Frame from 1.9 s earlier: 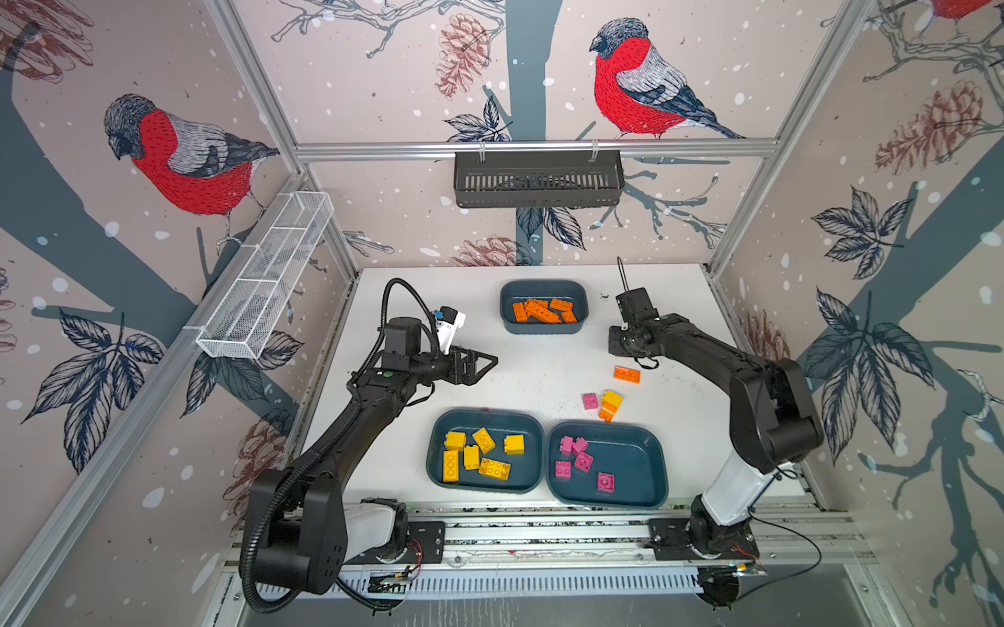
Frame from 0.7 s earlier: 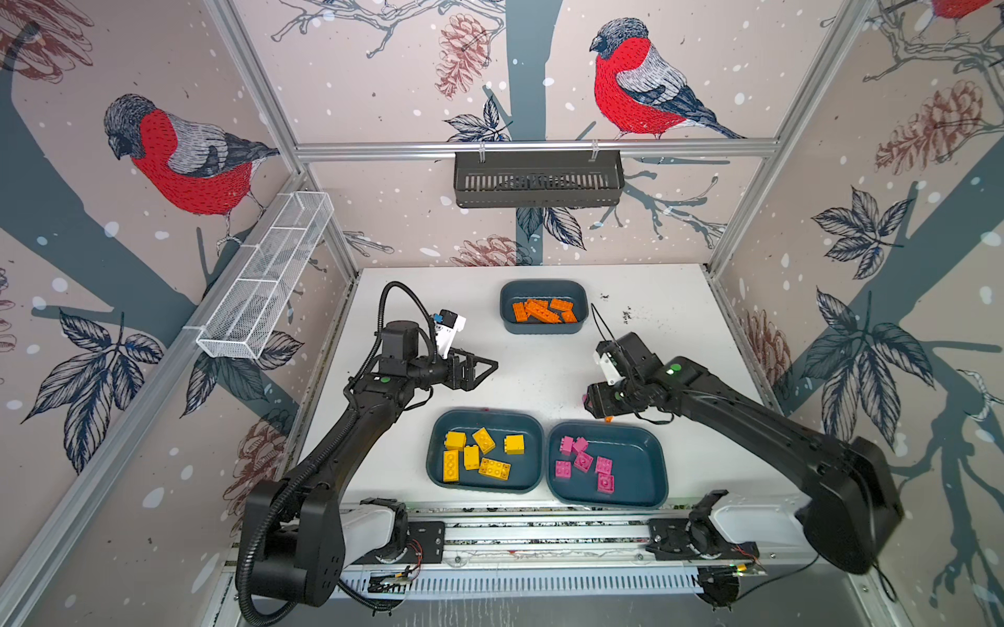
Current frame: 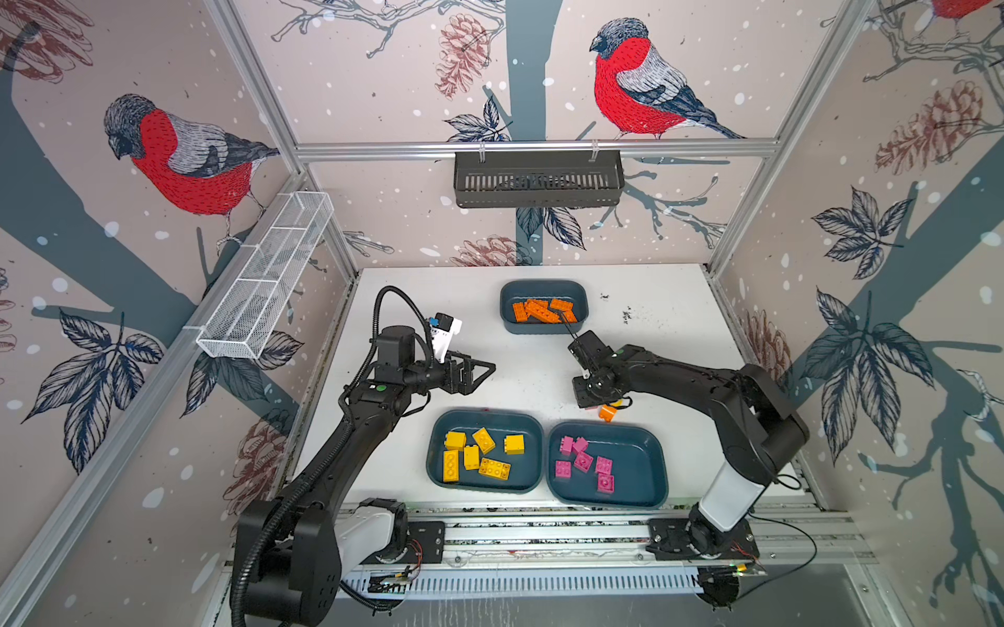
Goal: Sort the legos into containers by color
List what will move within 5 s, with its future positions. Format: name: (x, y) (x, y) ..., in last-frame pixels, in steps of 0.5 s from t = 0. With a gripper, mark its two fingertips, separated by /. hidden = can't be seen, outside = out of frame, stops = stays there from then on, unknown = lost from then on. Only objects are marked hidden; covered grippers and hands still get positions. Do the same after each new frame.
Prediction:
yellow lego: (612, 400) (612, 400) hidden (612, 400) (612, 400) (622, 402) (629, 404) hidden hidden (513, 450) (516, 457)
robot's right gripper: (579, 399)/(596, 396) (583, 396)/(595, 393) (595, 442)/(607, 438) (602, 403)/(626, 400) (605, 396)/(627, 389) (607, 396)/(626, 388) (613, 399)/(636, 390) (625, 399)/(634, 395) (601, 395)/(611, 387) (517, 449)/(520, 435) (531, 430)/(540, 403)

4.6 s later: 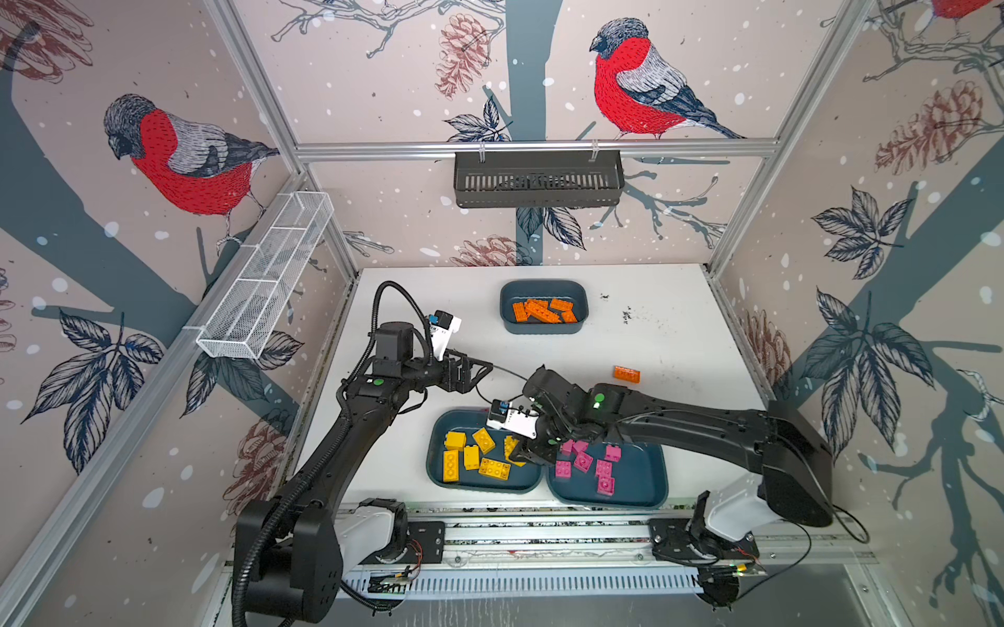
small orange lego: hidden (607, 412) (607, 412) (606, 413) (604, 414) hidden hidden hidden hidden (571, 317) (571, 317)
robot's right gripper: (512, 460)/(515, 439) (551, 413)/(563, 388) (600, 400)/(623, 390) (596, 410)/(618, 405) (577, 407)/(596, 402) (582, 410)/(601, 402) (590, 406)/(601, 401) (580, 343)/(591, 339) (553, 302)/(564, 299) (567, 309)/(590, 304) (614, 367)/(634, 353)

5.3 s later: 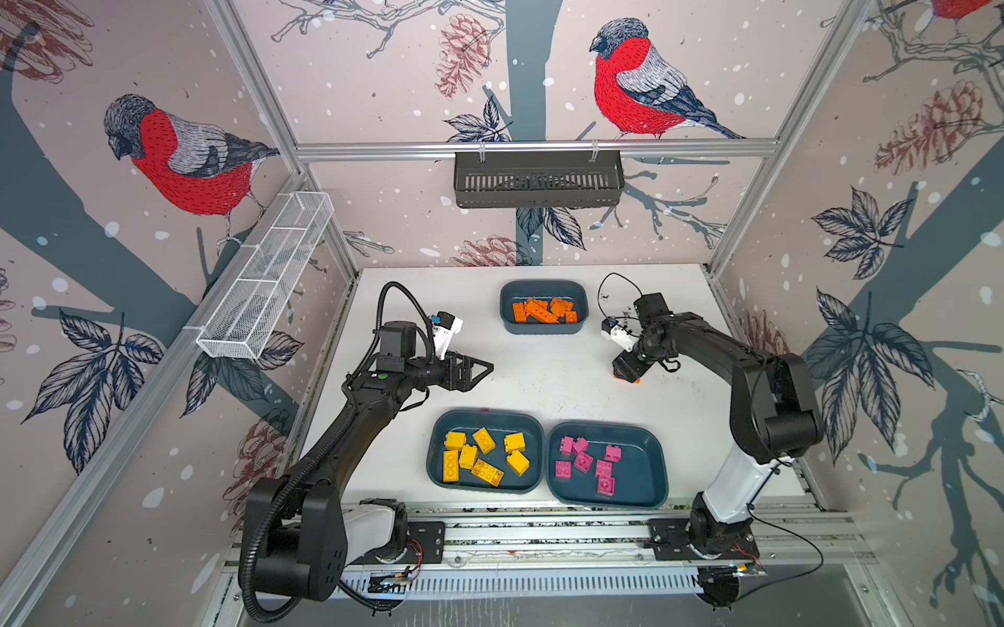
long orange lego: (627, 373) hidden (609, 335) (564, 296) stops
robot's left gripper: (469, 360)/(492, 367) (469, 359)/(492, 367) (468, 356)/(491, 364) (467, 352)/(491, 359) (471, 354)/(496, 360) (496, 372)/(522, 376) (525, 396)/(553, 398) (507, 408)/(535, 409) (481, 407)/(510, 407) (448, 404)/(478, 406) (427, 402)/(458, 404)
robot's right gripper: (616, 376)/(632, 359) (617, 382)/(626, 372) (601, 339)/(608, 331) (552, 298)/(560, 291) (558, 305)/(578, 290) (586, 360)/(608, 345) (600, 367)/(623, 356) stops

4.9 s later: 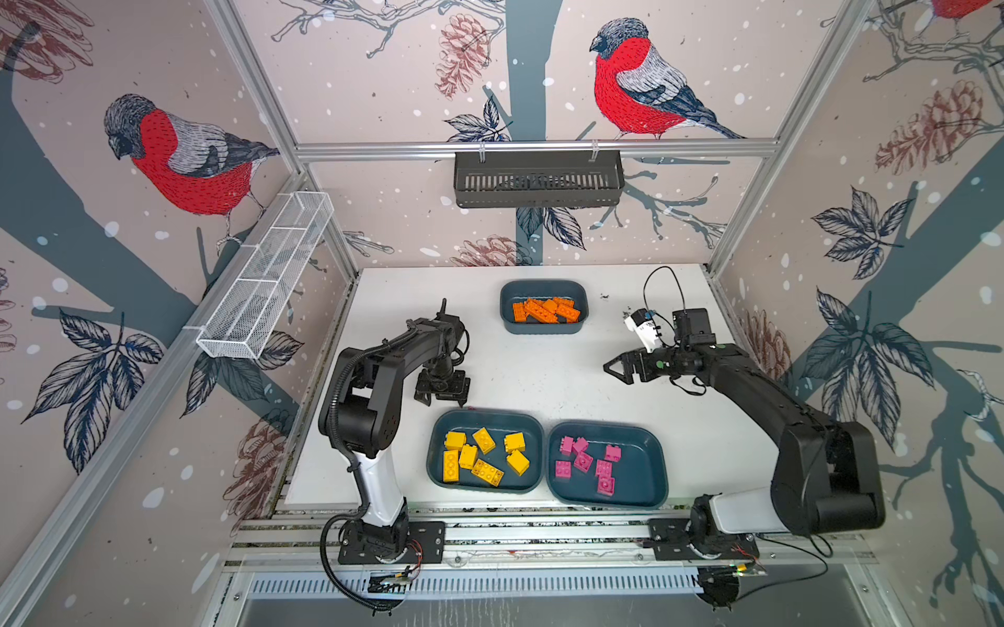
robot's left gripper: (430, 405)/(461, 406) (442, 399)/(472, 396) (484, 403)/(512, 401) (523, 410)/(552, 410) (484, 413)/(514, 413) (455, 408)/(485, 408) (451, 401)/(481, 400) (466, 401)/(497, 398) (416, 370)/(453, 364) (374, 377)/(413, 368) (385, 356)/(421, 351)
robot's right gripper: (605, 368)/(629, 360) (606, 367)/(631, 359) (609, 364)/(635, 358) (618, 365)/(645, 362) (622, 361)/(648, 357) (622, 362)/(648, 358) (622, 362)/(648, 359) (630, 357)/(658, 355) (678, 366)/(717, 382) (691, 373)/(733, 389) (681, 358)/(722, 371)

